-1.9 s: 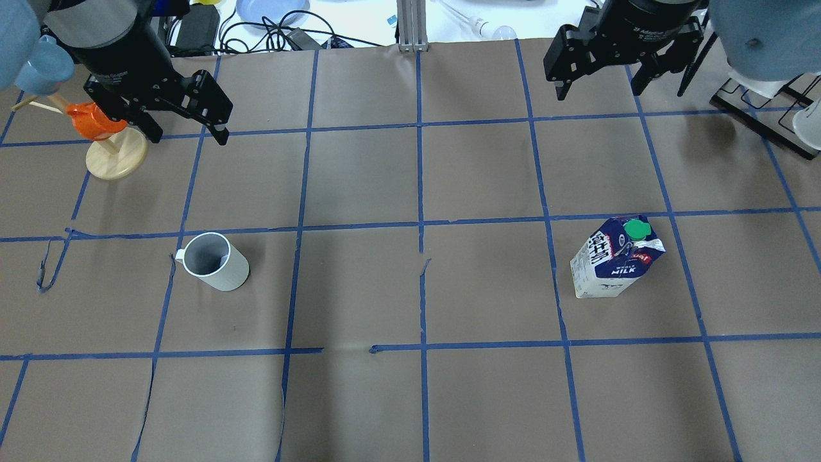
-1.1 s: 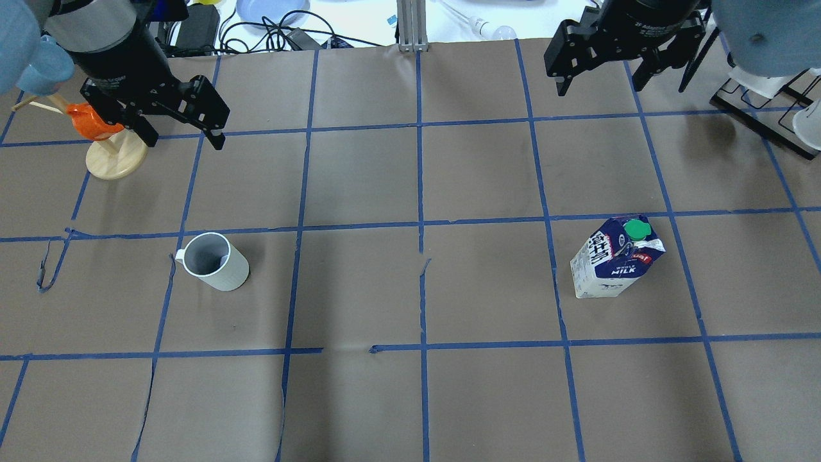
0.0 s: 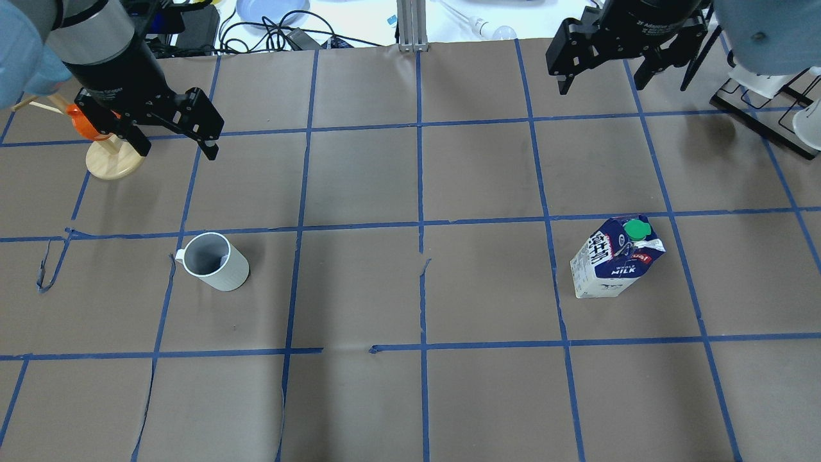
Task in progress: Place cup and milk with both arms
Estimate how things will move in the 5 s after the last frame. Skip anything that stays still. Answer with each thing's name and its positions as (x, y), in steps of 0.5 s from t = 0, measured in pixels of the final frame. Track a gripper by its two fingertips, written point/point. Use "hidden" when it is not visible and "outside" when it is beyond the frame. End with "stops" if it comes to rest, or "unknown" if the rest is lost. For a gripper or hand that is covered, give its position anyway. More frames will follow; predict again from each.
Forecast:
white mug: (214, 262) (214, 262) (214, 262) (214, 262) (214, 262) (214, 262) (214, 262) (214, 262) (219, 259) (219, 235) (234, 170)
robot's left gripper: (148, 152)/(211, 155) (148, 154)/(210, 156) (124, 165)/(185, 161) (121, 195)/(178, 182) (134, 243)/(186, 220) (156, 276)/(205, 253) (163, 281)/(210, 259) (169, 279)/(214, 257) (194, 272)/(204, 267) (196, 236)/(198, 235) (214, 181)/(216, 179)

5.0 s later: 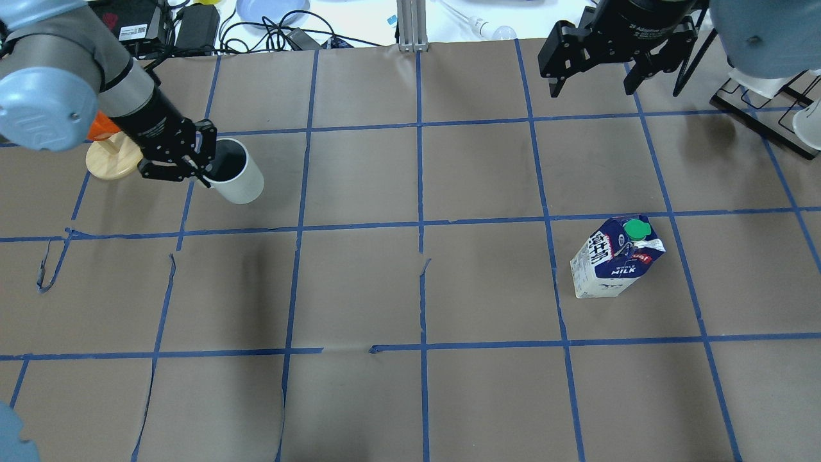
white mug: (232, 171) (309, 148) (377, 152) (413, 165) stops
blue and white milk carton: (614, 258) (614, 258) (614, 258) (614, 258) (614, 258) (614, 258) (614, 258) (614, 258) (616, 253) (614, 235) (571, 182)
robot's left gripper: (213, 182)/(215, 180) (299, 157)/(301, 155) (371, 166)/(373, 165) (402, 175)/(403, 174) (401, 182)/(415, 164) (346, 157)/(385, 128) (247, 131)/(298, 110) (196, 119)/(251, 98) (178, 126)/(235, 108) (162, 145)/(223, 136) (161, 143)/(222, 133)
robot's right gripper: (556, 90)/(625, 88) (556, 90)/(624, 88) (556, 90)/(624, 88) (555, 94)/(622, 91) (561, 96)/(628, 93) (593, 140)/(656, 135) (601, 206)/(658, 204) (600, 237)/(654, 236) (613, 241)/(638, 240) (613, 213)/(635, 213) (562, 134)/(582, 134)

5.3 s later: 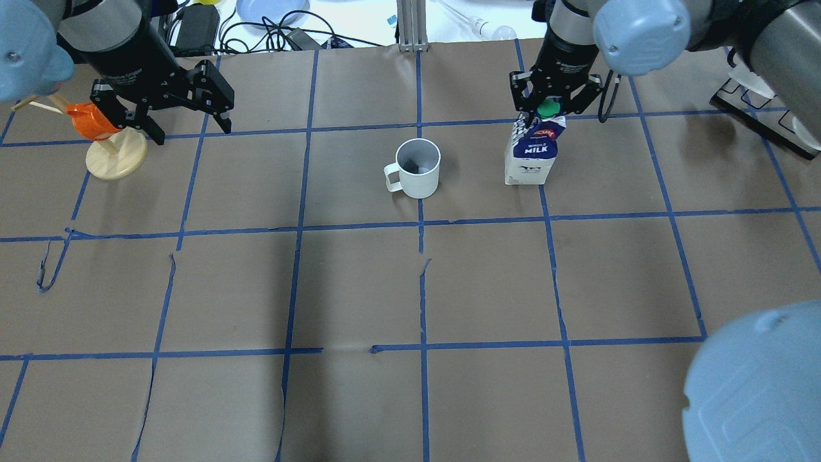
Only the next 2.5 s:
blue and white milk carton: (534, 145) (468, 154) (459, 153) stops
robot's left gripper: (165, 139)/(227, 128) (163, 149)/(226, 138) (171, 158)/(234, 148) (173, 161)/(235, 151) (170, 161)/(234, 153) (156, 161)/(221, 155)
robot's right gripper: (518, 123)/(537, 125) (459, 136)/(477, 138) (455, 137)/(472, 139) (455, 119)/(504, 122) (532, 94)/(593, 95) (577, 127)/(643, 124)

